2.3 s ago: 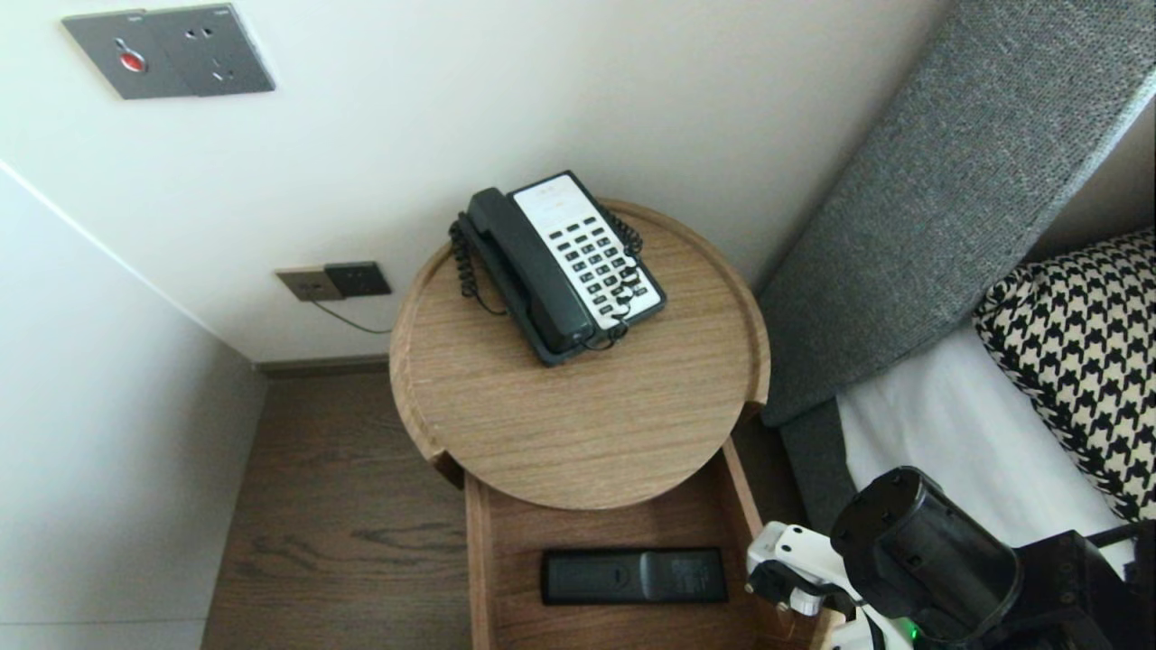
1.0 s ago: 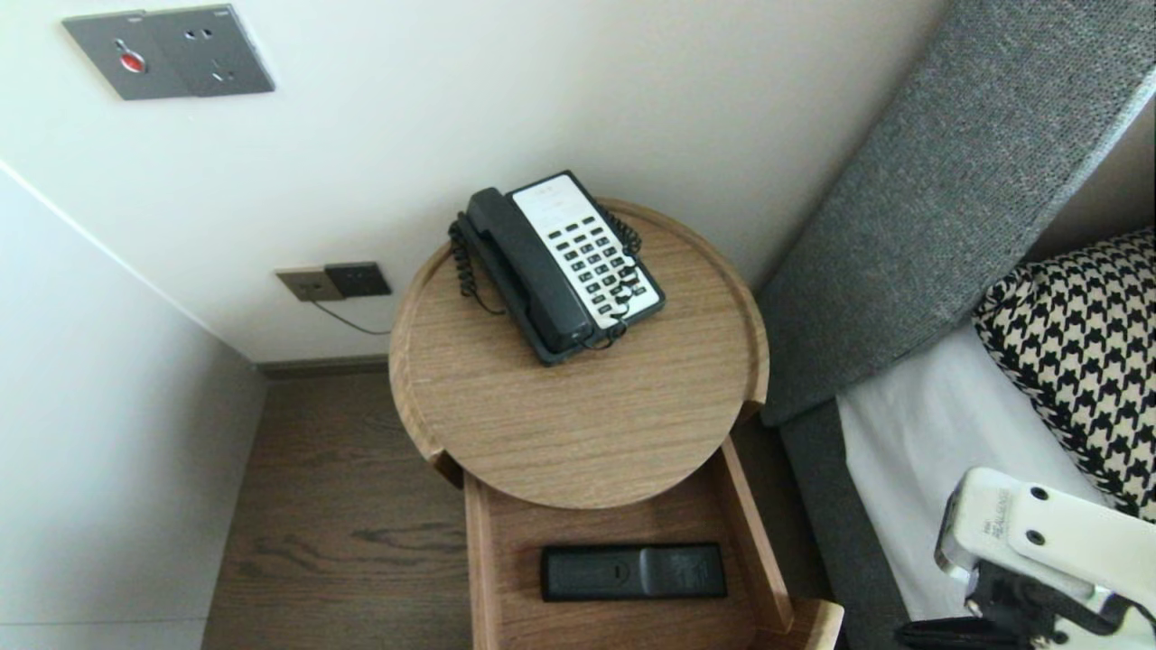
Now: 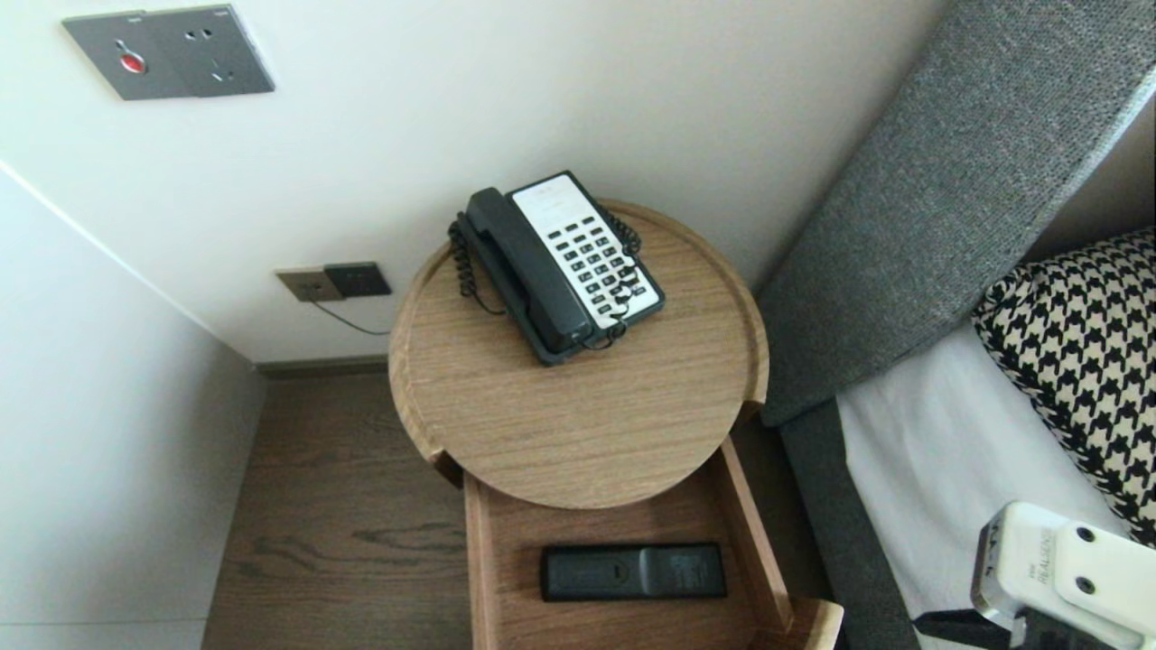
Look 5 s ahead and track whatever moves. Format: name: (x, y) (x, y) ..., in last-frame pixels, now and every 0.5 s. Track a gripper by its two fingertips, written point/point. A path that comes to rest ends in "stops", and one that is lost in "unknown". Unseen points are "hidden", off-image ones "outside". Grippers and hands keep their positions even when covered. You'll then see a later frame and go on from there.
robot's right gripper: outside/(923, 622) outside/(878, 578) (815, 648)/(840, 492) outside/(839, 488) outside/(790, 492) outside/(732, 509) outside/(683, 537) outside/(681, 547) outside/(660, 541) outside/(656, 553) outside/(646, 548)

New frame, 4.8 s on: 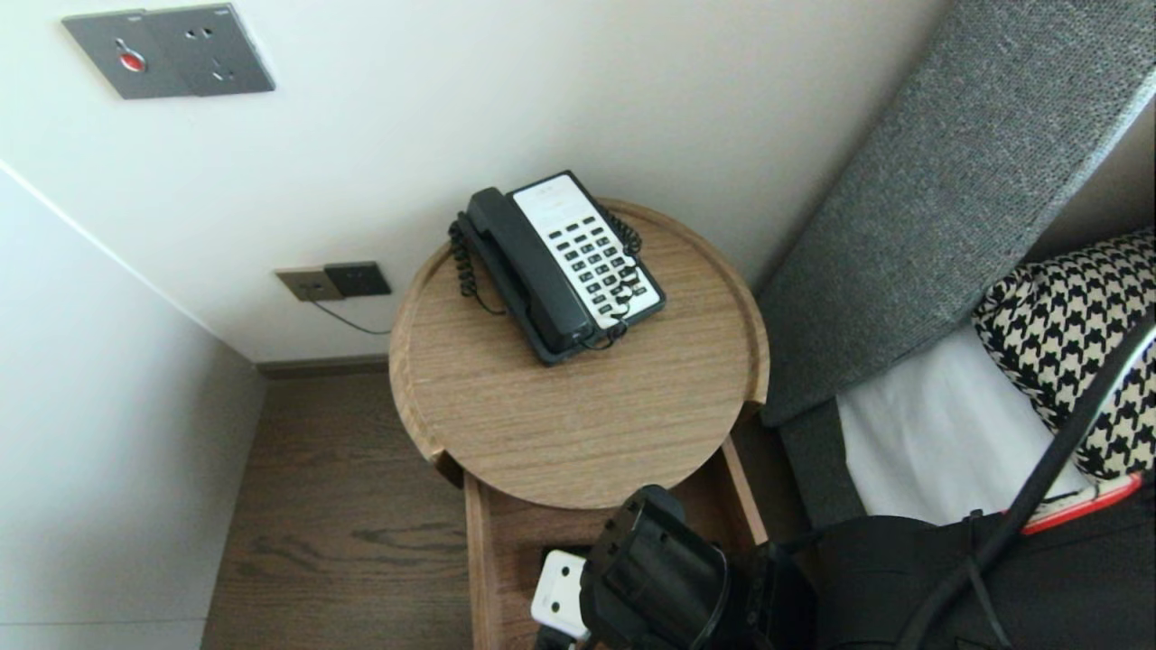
robot's right gripper: outside/(650, 555) outside/(654, 547) (629, 638)/(663, 525) (630, 619)/(666, 514) (626, 614)/(662, 514) (621, 611)/(657, 514) (632, 590)/(653, 537) (635, 583)/(653, 535) (633, 573)/(652, 524) (626, 578)/(646, 525) (624, 610)/(642, 550)

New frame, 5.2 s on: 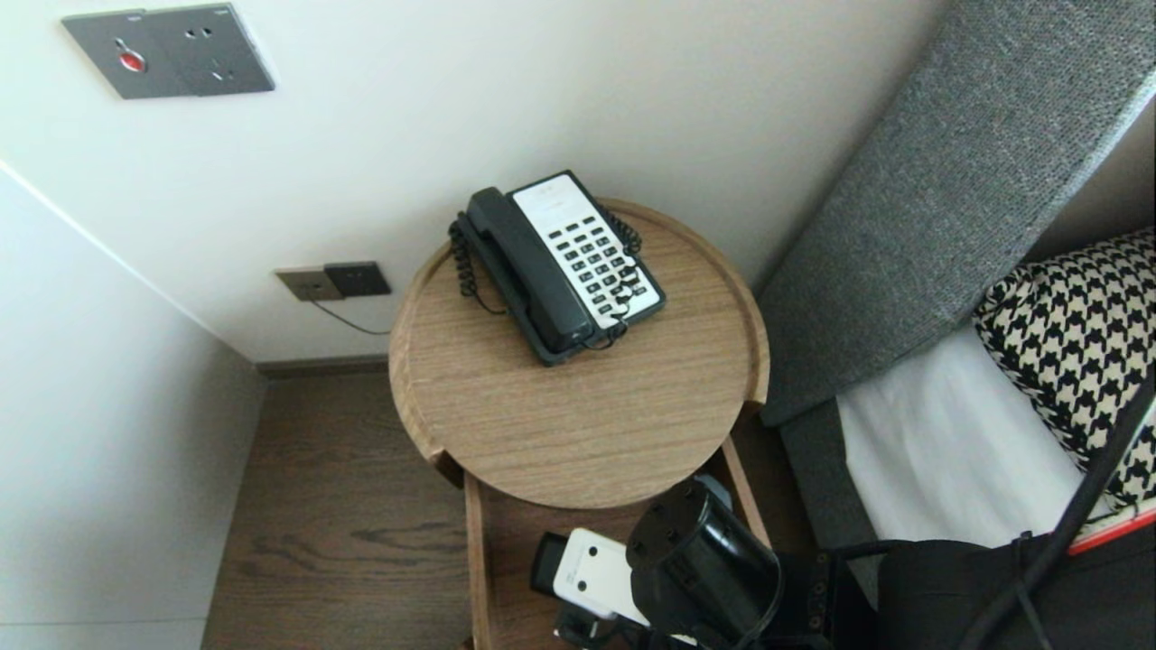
black remote control: (641, 594) (627, 605) (623, 603) (624, 551) (626, 500) (624, 456) (607, 441) (593, 438) (594, 427) (633, 388) (670, 353)
robot's right gripper: (628, 619)/(645, 559) (612, 626)/(628, 563) (609, 622)/(625, 556) (614, 592)/(631, 526) (613, 535)/(635, 474) (611, 474)/(635, 419) (591, 456)/(614, 404) (571, 446)/(593, 396) (578, 454)/(599, 403) (599, 432)/(626, 380) (648, 355)/(689, 321)

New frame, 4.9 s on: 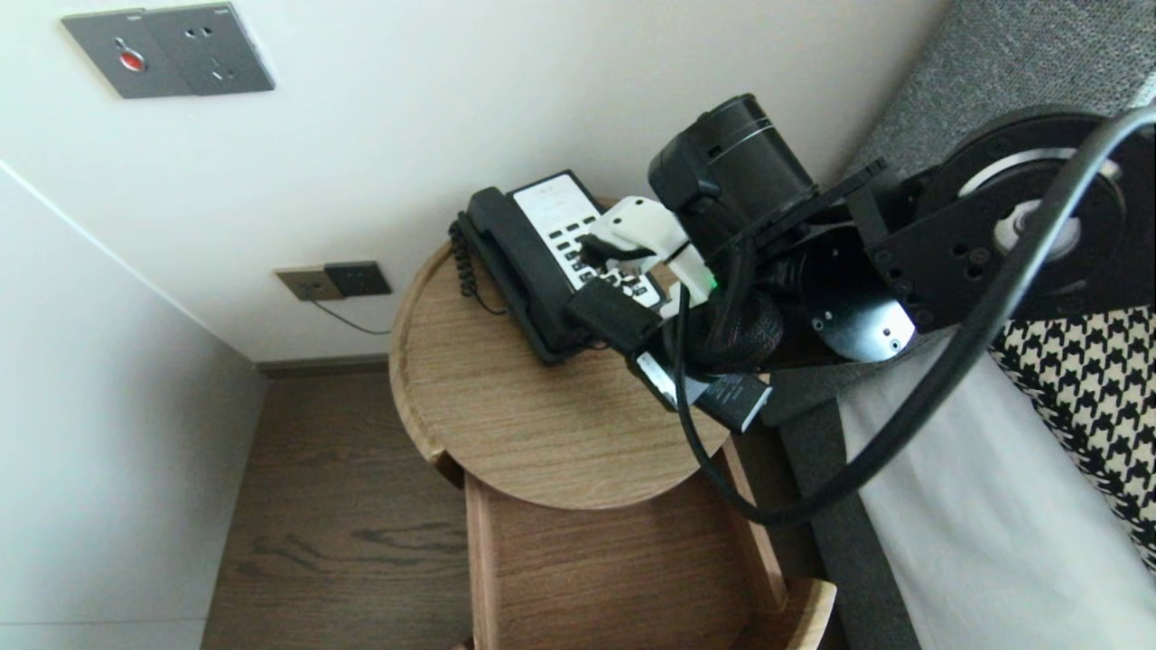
black remote control: (667, 354) (695, 346) (724, 338) (747, 338) (732, 343) (699, 356) (700, 360) (703, 365) stops
robot's right gripper: (640, 363)/(679, 326) (666, 348)/(716, 331) (694, 333)/(746, 324) (718, 330)/(772, 327) (705, 331)/(759, 337) (673, 344)/(724, 350) (676, 348)/(727, 353) (679, 352)/(730, 358) (677, 359)/(727, 364) (668, 360)/(741, 366) (678, 323)/(775, 332)

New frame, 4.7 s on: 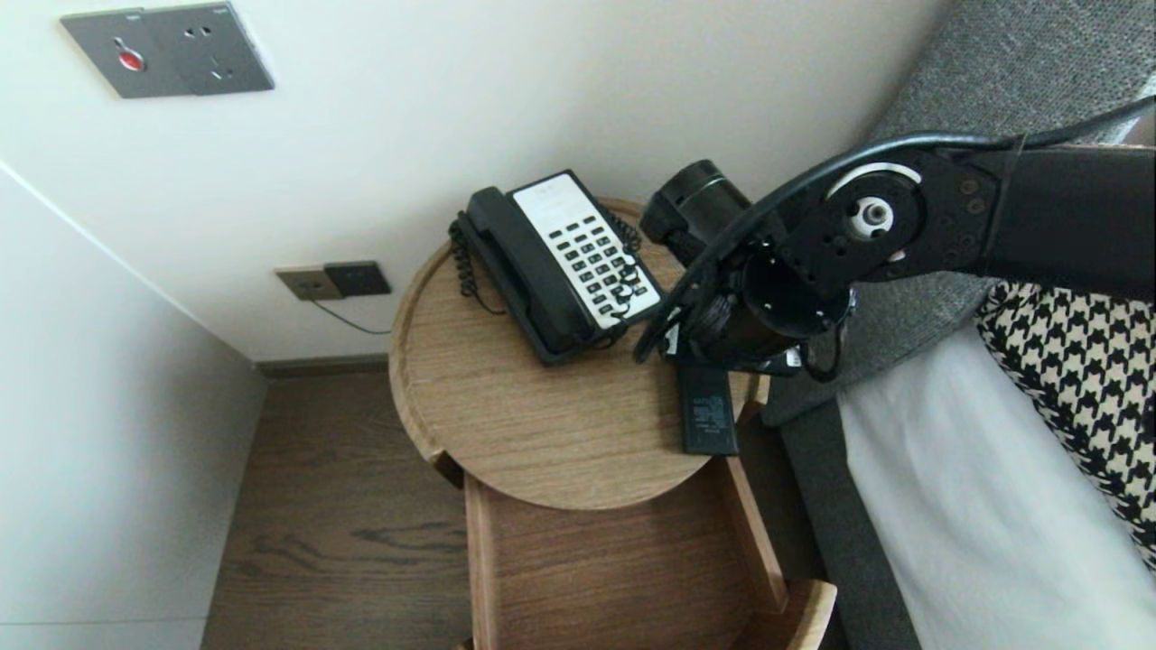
robot's right gripper: (667, 352)/(751, 359) (709, 300)/(821, 311) (799, 308)/(899, 322) (925, 323)/(930, 323) (990, 414)/(995, 415) (1040, 564)/(1045, 565) outside outside outside outside outside

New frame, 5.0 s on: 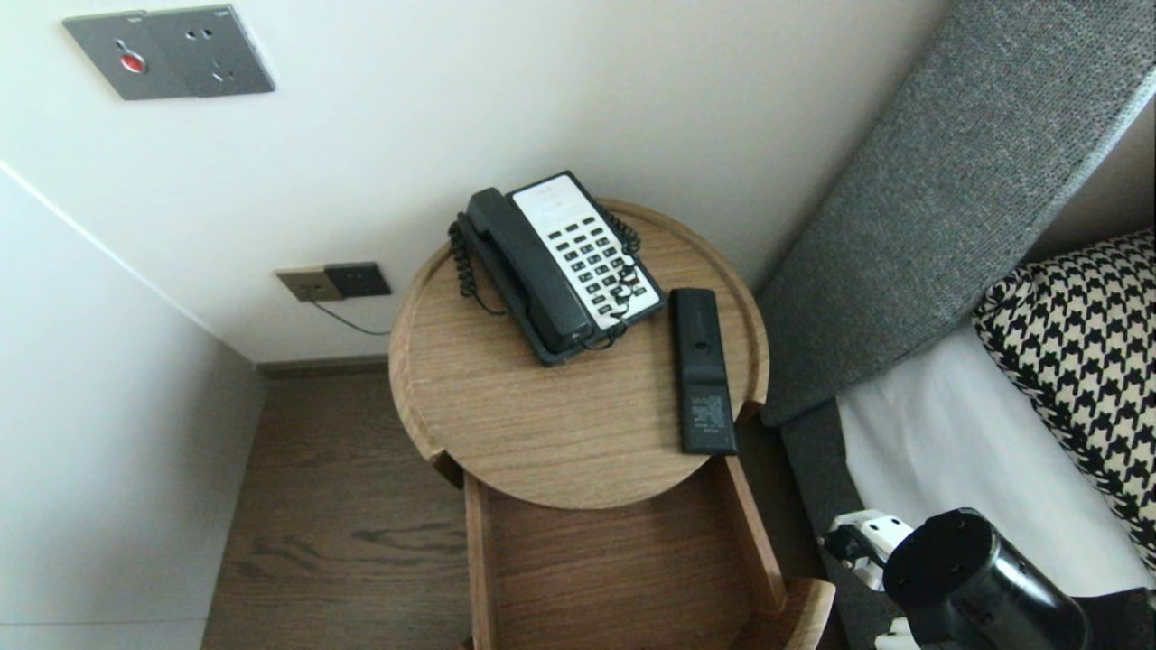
wooden drawer: (627, 567) (622, 550) (616, 523) (608, 486) (601, 453) (596, 428) (592, 414) stops
robot's right gripper: outside (783, 647)/(786, 646) (751, 619)/(755, 618) (723, 591)/(726, 590) (708, 554)/(711, 553) (696, 524)/(699, 523) (695, 502)/(698, 501) (694, 496)/(697, 496) (730, 520)/(733, 519) (821, 551)/(824, 550) (937, 528)/(941, 528)

